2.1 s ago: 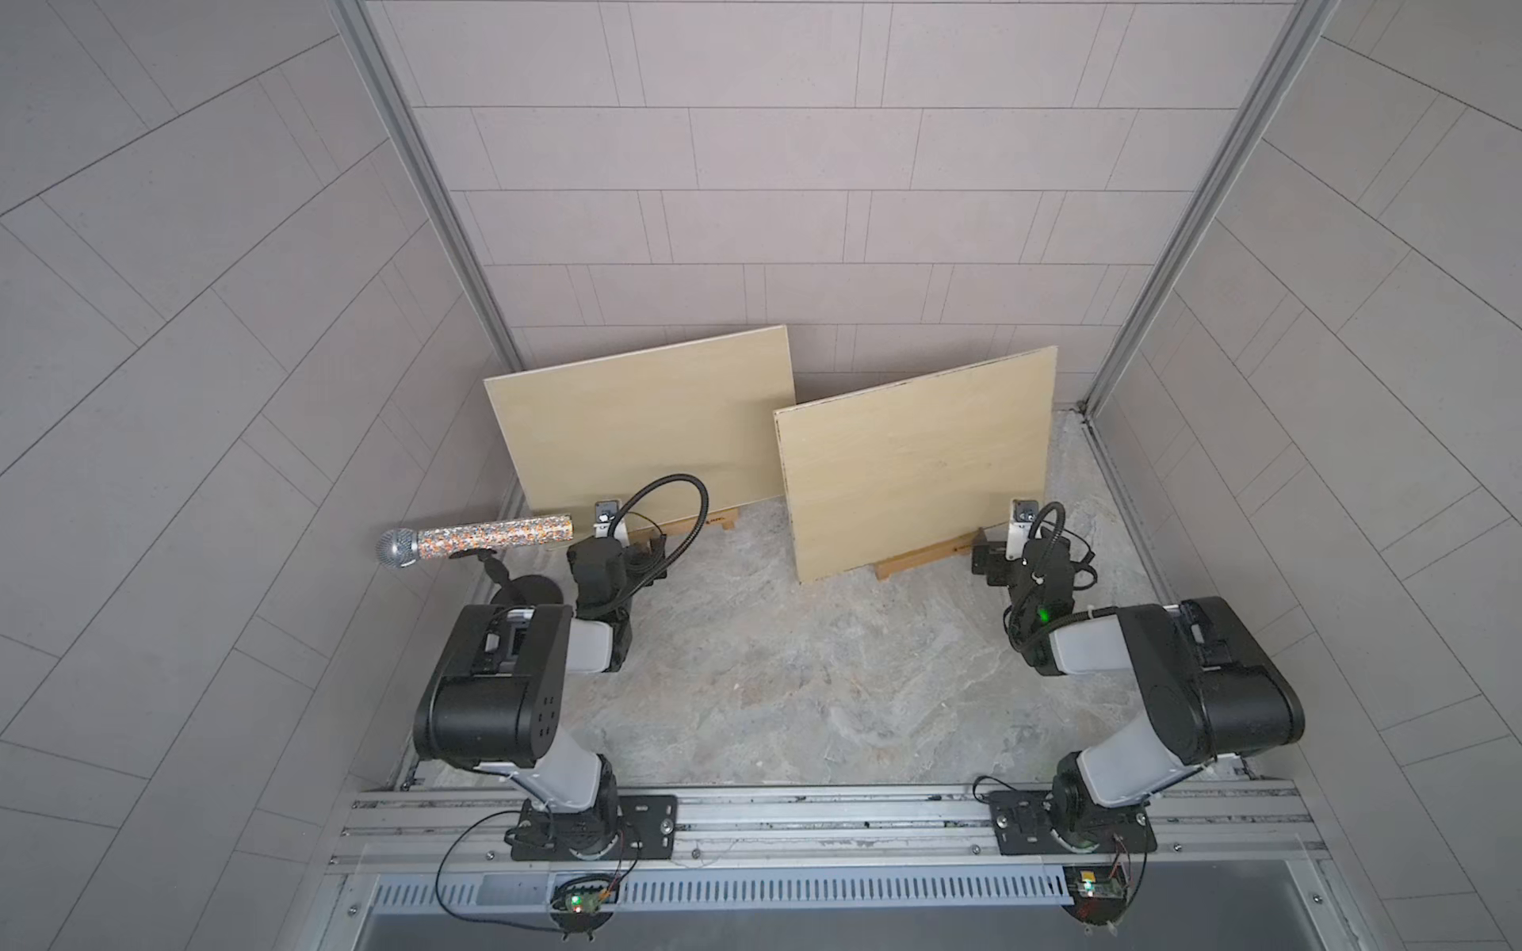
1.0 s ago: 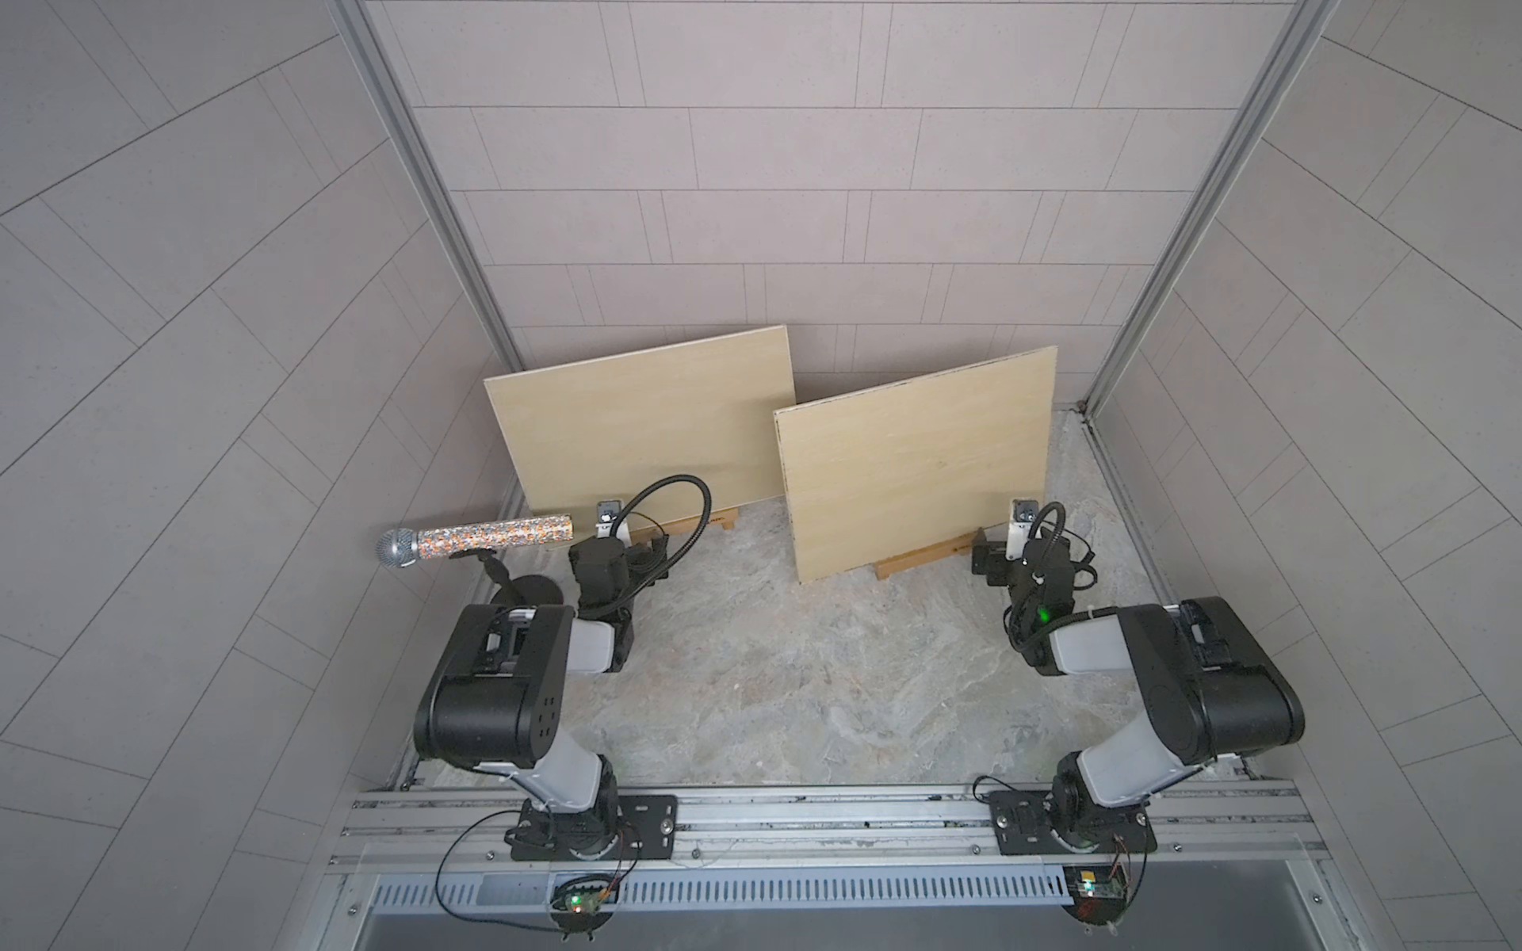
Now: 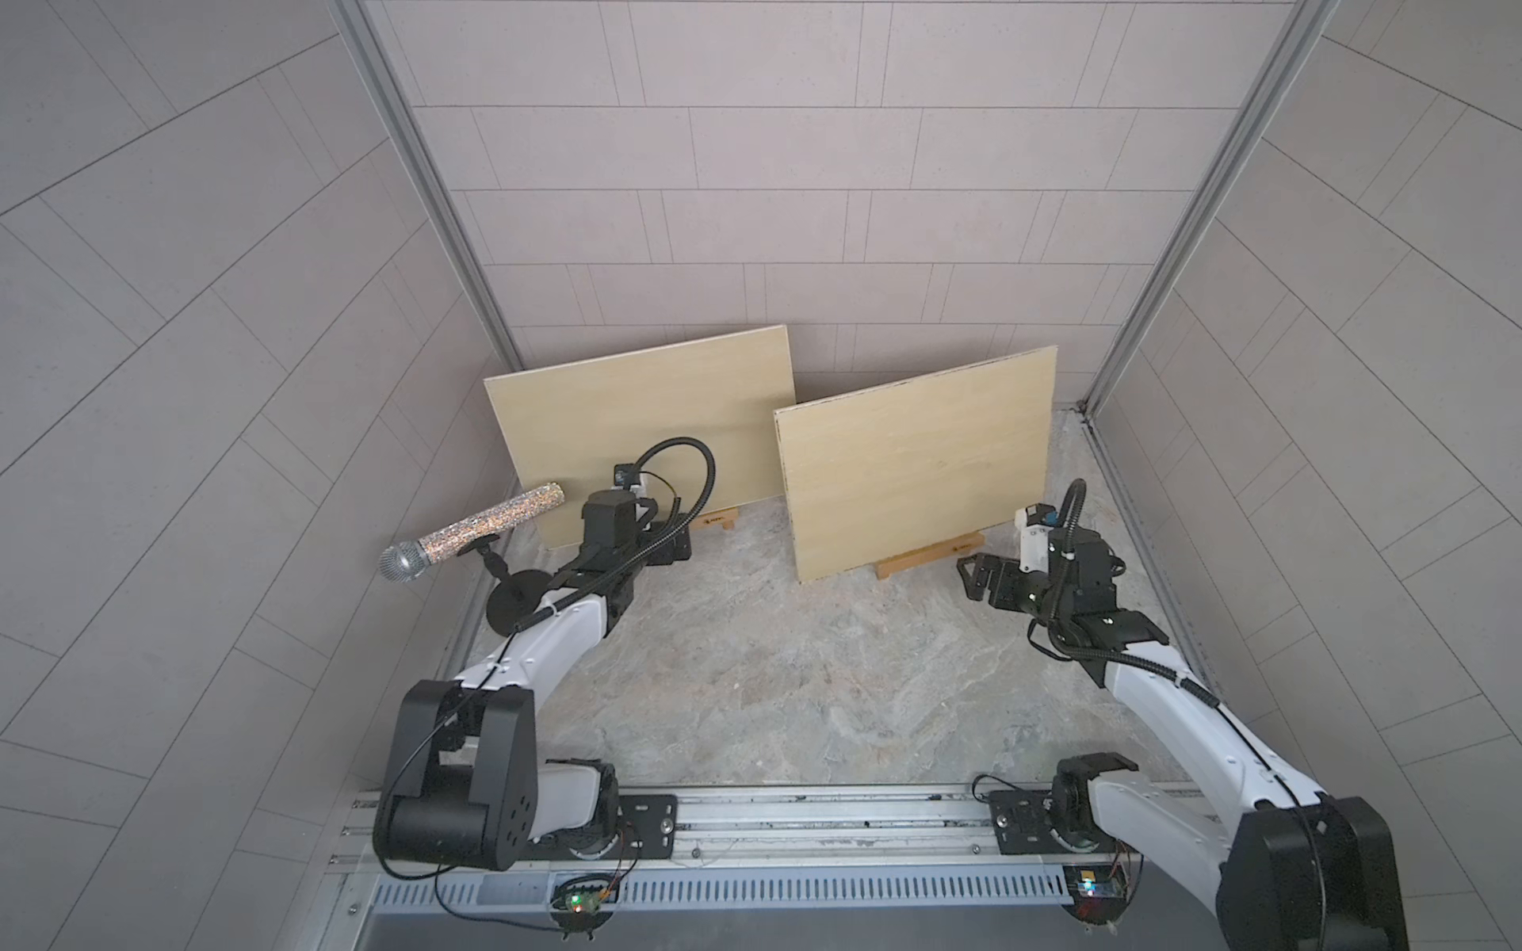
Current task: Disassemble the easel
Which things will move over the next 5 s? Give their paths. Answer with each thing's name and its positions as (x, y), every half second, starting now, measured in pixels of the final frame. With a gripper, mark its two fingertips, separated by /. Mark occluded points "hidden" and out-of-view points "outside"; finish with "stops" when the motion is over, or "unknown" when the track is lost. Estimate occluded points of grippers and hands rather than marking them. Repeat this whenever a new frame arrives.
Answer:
plywood board: (918, 461) (918, 461) (918, 461) (921, 463) (929, 468) (937, 473) (892, 486) (868, 492) stops
small wooden easel: (916, 492) (916, 492) (916, 492) (918, 494) (924, 498) (930, 502) (893, 514) (873, 521) stops
left gripper: (685, 530)/(685, 556) (707, 543)/(706, 572) (716, 549)/(714, 578) (717, 550)/(714, 579) (719, 552)/(715, 581) (721, 554)/(716, 582) (716, 556)/(711, 586) (710, 560)/(705, 592) (712, 572)/(703, 610) (727, 572)/(712, 609) (745, 562)/(725, 593)
right gripper: (958, 561)/(970, 594) (941, 559)/(964, 584) (953, 543)/(972, 567) (957, 539)/(971, 562) (960, 547)/(972, 571) (963, 556)/(973, 580) (932, 563)/(945, 586) (914, 566)/(930, 590) (915, 574)/(934, 597) (915, 585)/(937, 607) (913, 594)/(937, 615)

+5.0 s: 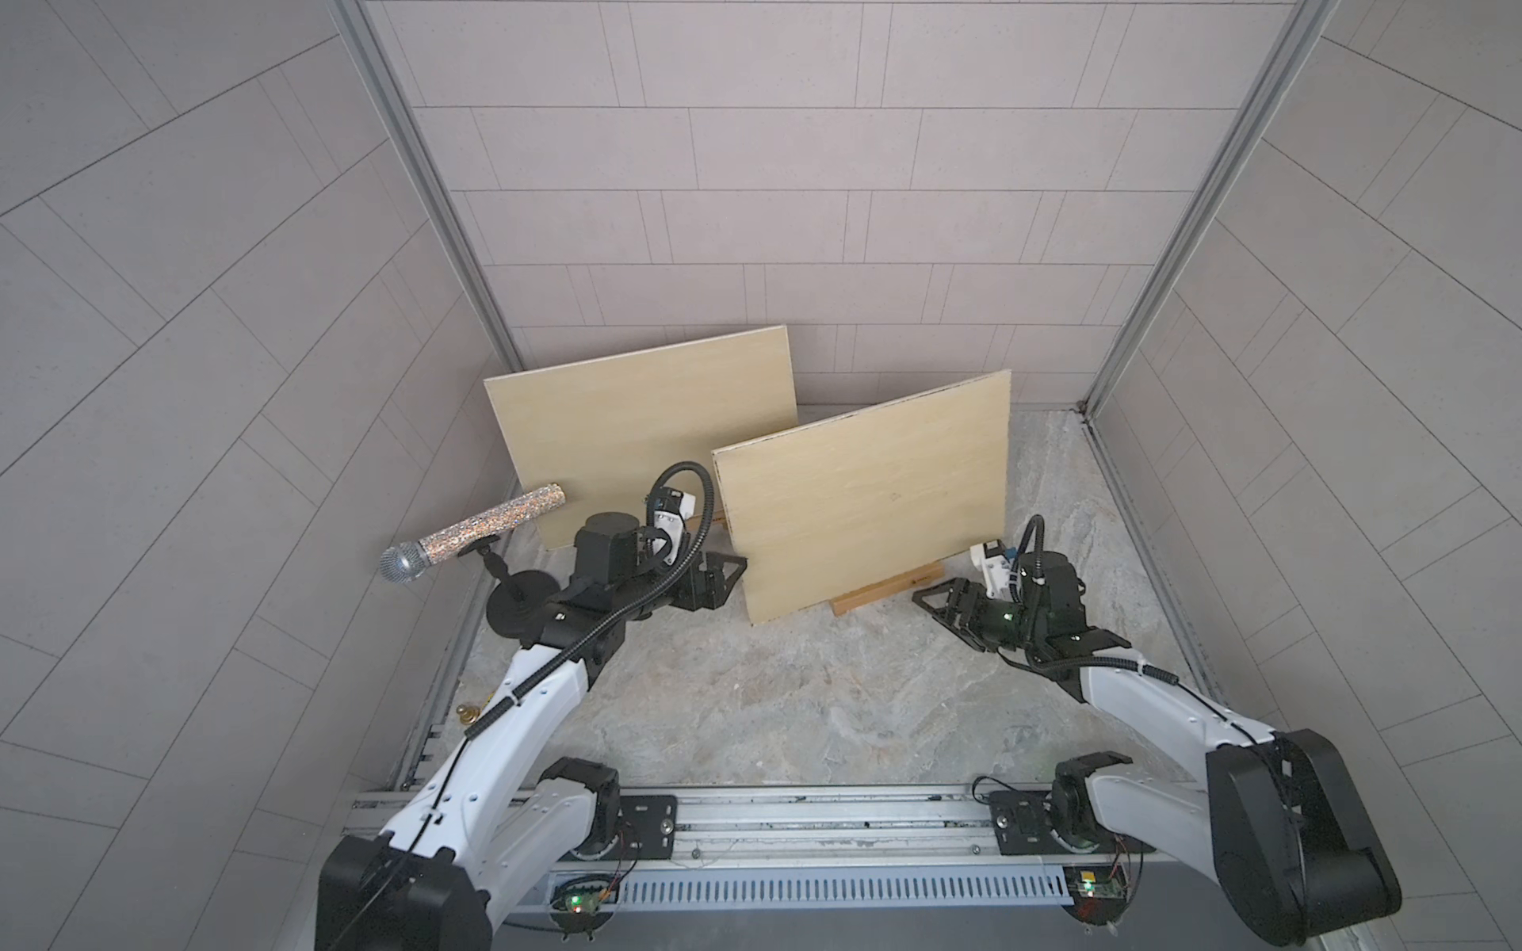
left gripper: (747, 561)/(725, 592) (751, 536)/(732, 563) (762, 518)/(743, 538) (763, 514)/(744, 533) (761, 513)/(745, 530) (765, 511)/(749, 528) (758, 516)/(744, 527) (756, 511)/(744, 523) (756, 507)/(744, 519) (756, 500)/(744, 512) (754, 490)/(743, 502)
right gripper: (913, 594)/(937, 616) (920, 586)/(941, 609) (939, 566)/(958, 592) (946, 551)/(965, 579) (944, 541)/(963, 568) (947, 531)/(963, 559) (947, 536)/(958, 565) (947, 522)/(958, 551) (947, 511)/(958, 544) (955, 498)/(965, 532) (968, 482)/(975, 517)

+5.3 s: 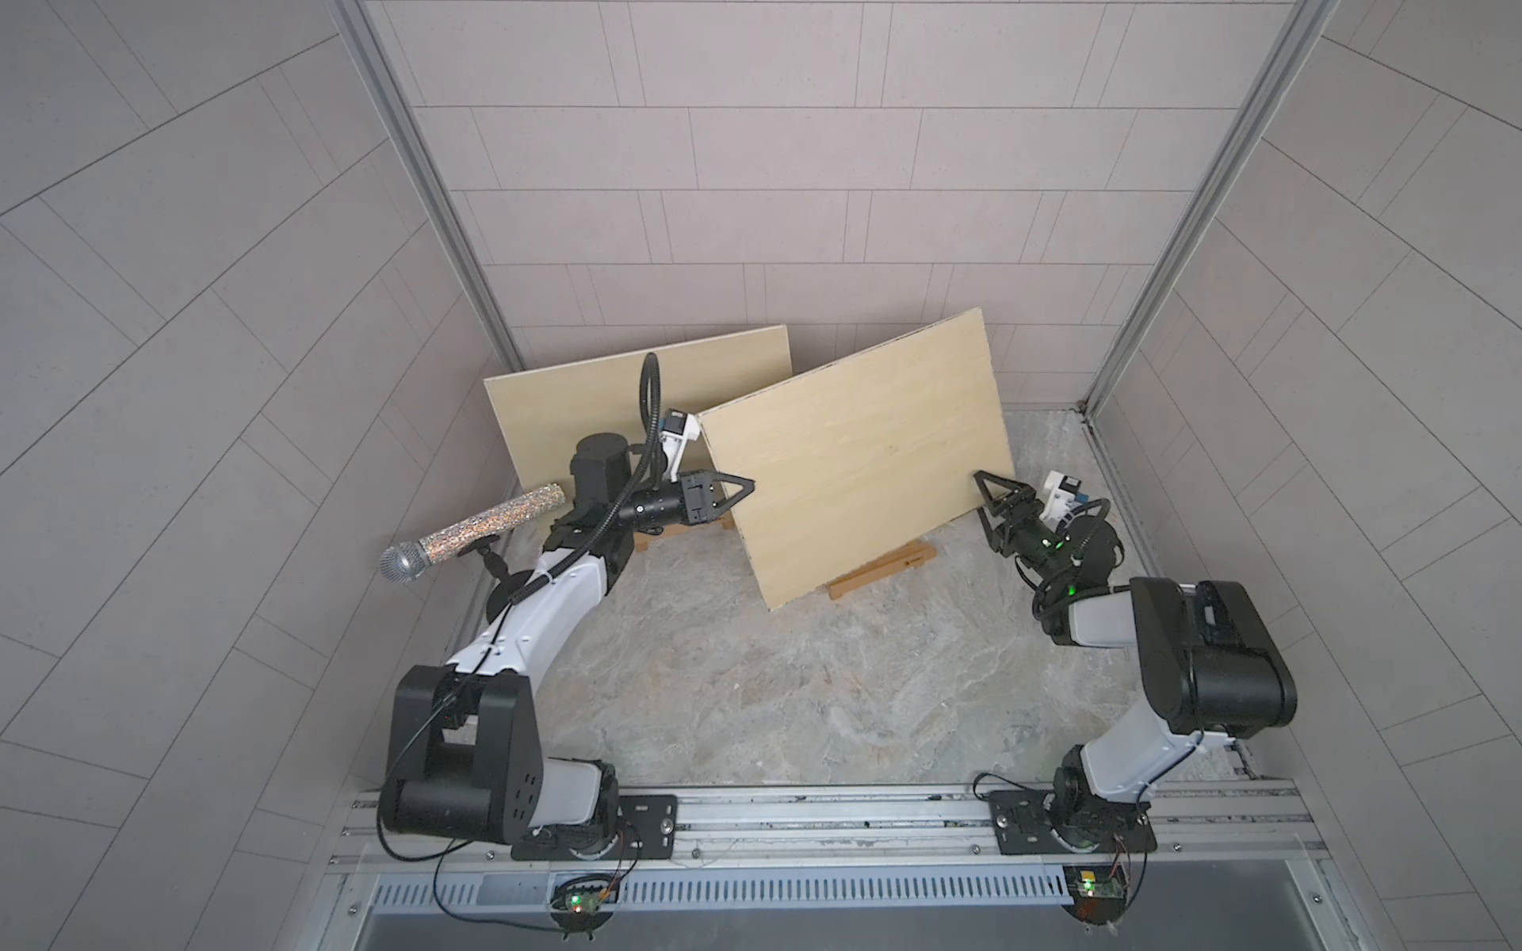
plywood board: (863, 456) (875, 459) (882, 478) (894, 518) (904, 528) (906, 537) (928, 537) (943, 576) (960, 582) (972, 576) (996, 578)
left gripper: (754, 485)/(742, 497) (761, 466)/(749, 483) (766, 483)/(754, 497) (775, 514)/(763, 525) (785, 518)/(770, 530) (787, 528)/(773, 540) (814, 526)/(800, 538) (844, 555)/(830, 565) (864, 559)/(850, 568) (877, 554)/(862, 564) (901, 554)/(887, 563)
right gripper: (975, 473)/(980, 509) (980, 466)/(992, 511) (980, 483)/(994, 535) (985, 530)/(1001, 582) (992, 537)/(1011, 592) (985, 547)/(1008, 604) (1005, 542)/(1029, 604) (1013, 574)/(1041, 640) (1020, 584)/(1050, 651) (1009, 598)/(1044, 656) (1001, 616)/(1046, 670)

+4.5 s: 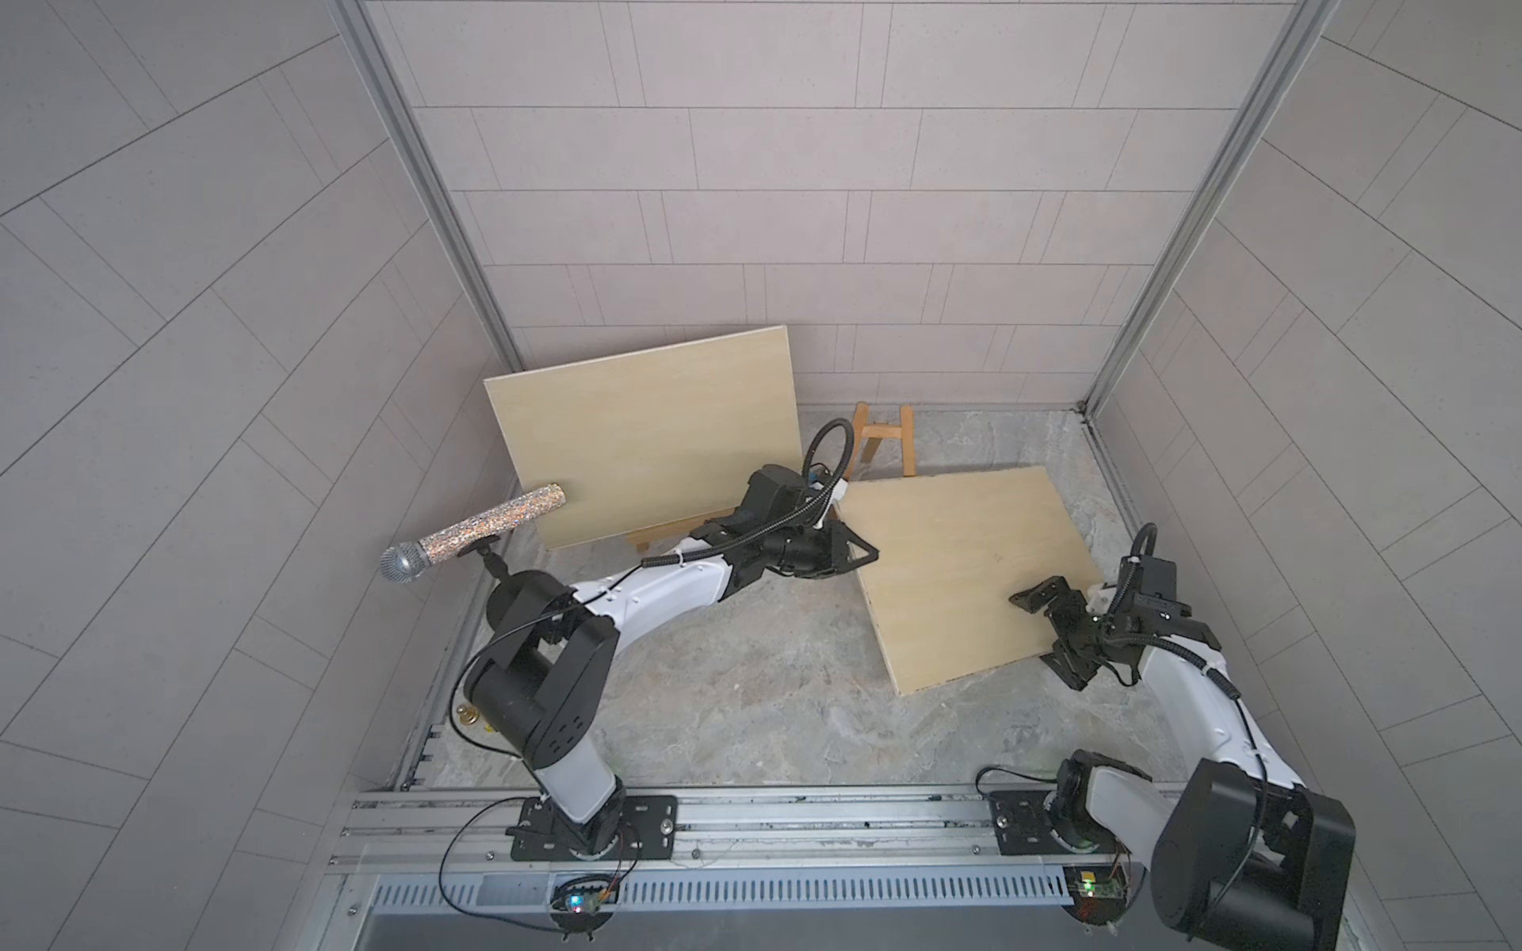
plywood board: (973, 575) (999, 580) (1030, 619) (1030, 626) (1027, 640) (1025, 650) (1029, 658) (1038, 654) (1043, 657) stops
left gripper: (878, 554)/(863, 563) (903, 556)/(888, 565) (920, 585)/(903, 593) (913, 595)/(898, 603) (907, 612)/(893, 619) (904, 624)/(889, 631) (904, 631)/(889, 639) (912, 626)/(898, 633) (914, 631)/(899, 638) (915, 634)/(901, 639) (911, 623)/(899, 632)
right gripper: (1008, 599)/(1044, 656) (1002, 614)/(1047, 668) (1008, 580)/(1056, 632) (1003, 549)/(1051, 597) (1000, 549)/(1045, 597) (997, 551)/(1042, 597) (994, 554)/(1040, 597) (994, 554)/(1041, 597) (998, 530)/(1045, 564) (994, 508)/(1039, 534) (994, 528)/(1042, 547)

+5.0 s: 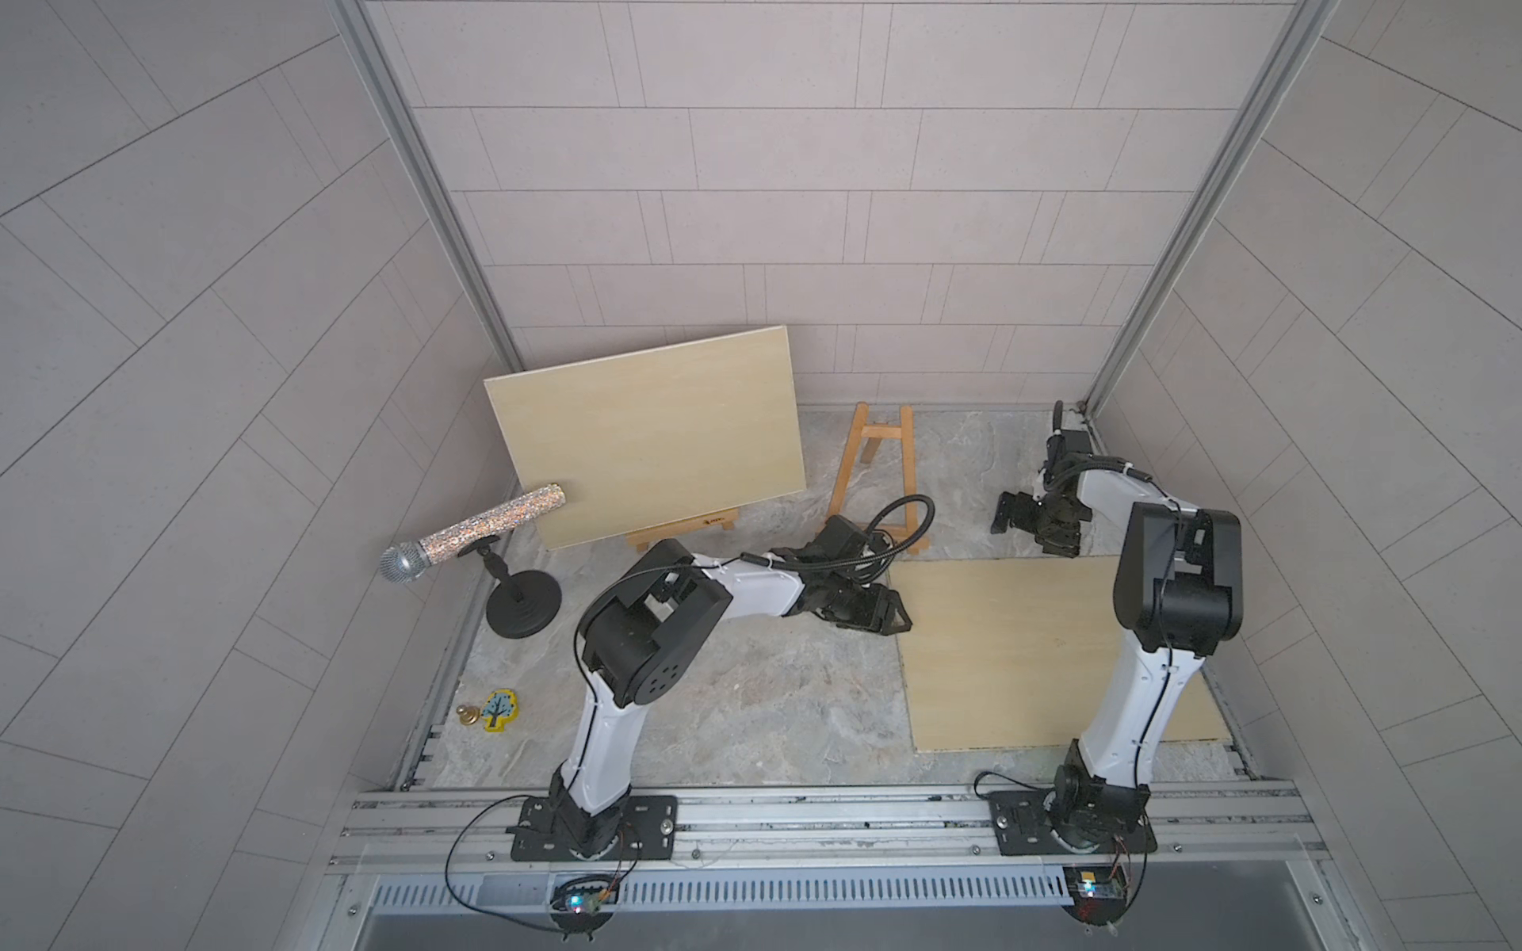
small wooden easel: (875, 483) (875, 483) (875, 483) (875, 483) (875, 483) (874, 482) (873, 481) (875, 482) (879, 492) (872, 524) (849, 547)
left gripper: (911, 623)/(899, 632) (908, 621)/(897, 630) (904, 624)/(892, 633) (880, 620)/(869, 632) (843, 591)/(831, 605) (830, 580)/(818, 594) (818, 576)/(804, 588) (789, 532)/(775, 545) (781, 492)/(764, 506) (791, 492)/(776, 507) (808, 525)/(801, 544)
right gripper: (994, 528)/(1042, 547) (1001, 537)/(1049, 556) (1000, 544)/(1049, 564) (962, 527)/(995, 545) (899, 516)/(916, 533) (888, 512)/(904, 531) (893, 499)/(908, 524) (896, 501)/(912, 527) (902, 509)/(923, 534) (891, 537)/(916, 558) (868, 556)/(894, 578)

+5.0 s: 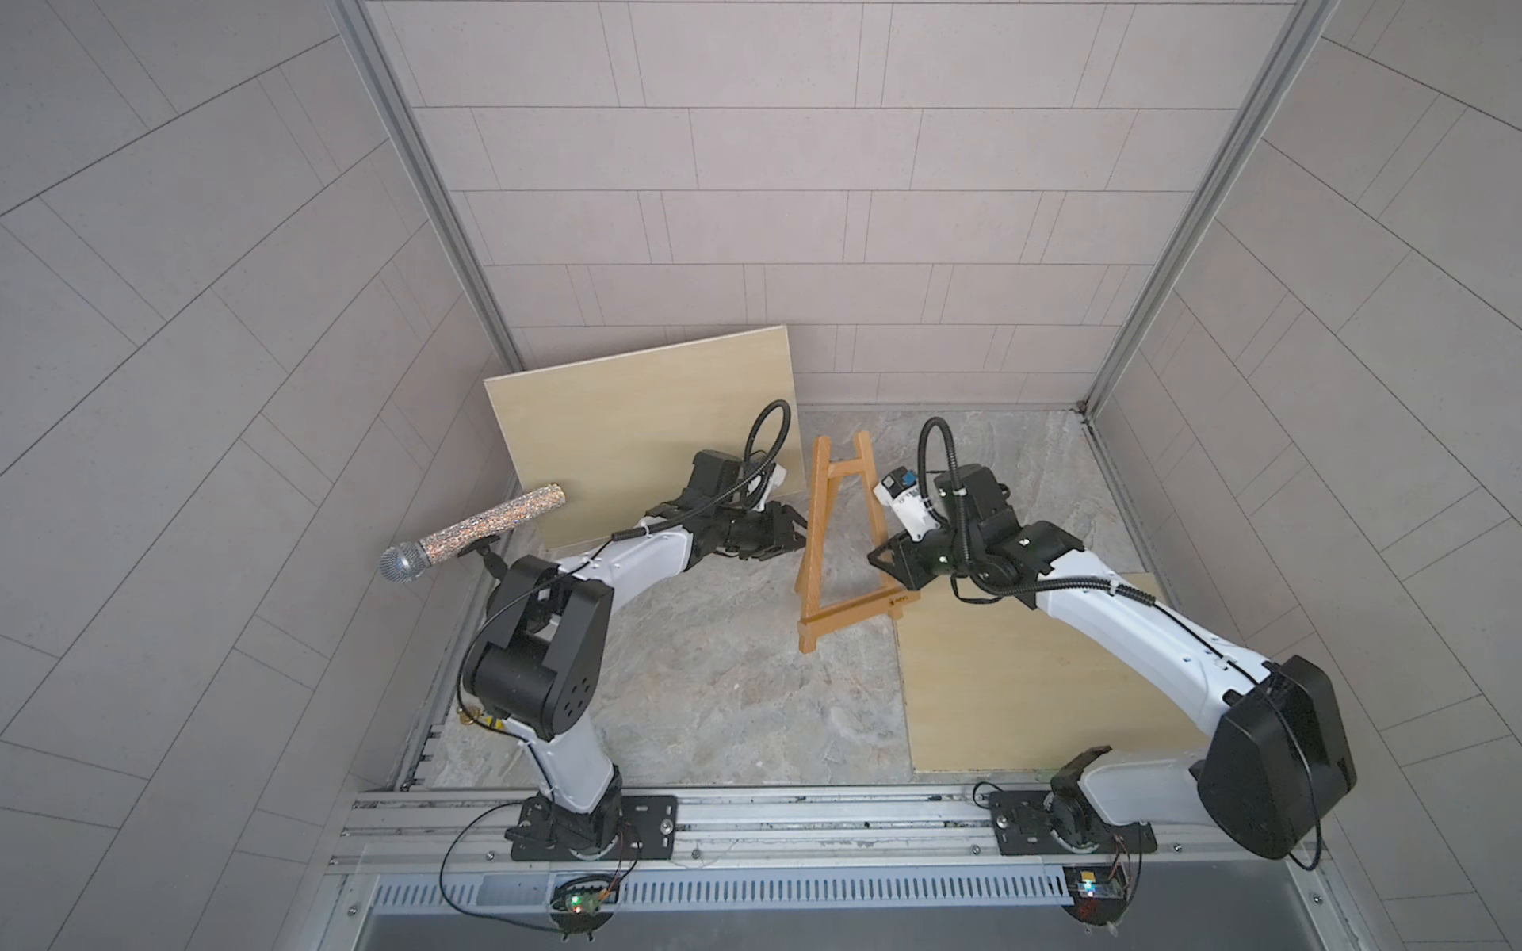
small wooden easel: (849, 547) (831, 614) (822, 628) (805, 644) (794, 651) (792, 651) (792, 651) (761, 655) (684, 664) (651, 664) (643, 665)
left gripper: (808, 525)/(801, 544) (811, 592)/(804, 609) (771, 612)/(759, 627) (747, 620)/(733, 634) (765, 612)/(751, 626) (811, 614)/(769, 632) (833, 624)/(785, 636) (810, 634)/(766, 641) (738, 645)/(696, 652) (704, 645)/(663, 652) (701, 627)/(653, 640)
right gripper: (868, 556)/(894, 578) (852, 619)/(876, 638) (845, 631)/(864, 650) (827, 636)/(842, 660) (819, 637)/(831, 662) (872, 618)/(884, 638) (897, 614)/(910, 633) (898, 614)/(913, 632) (889, 610)/(907, 626) (860, 601)/(879, 616) (819, 586)/(840, 598)

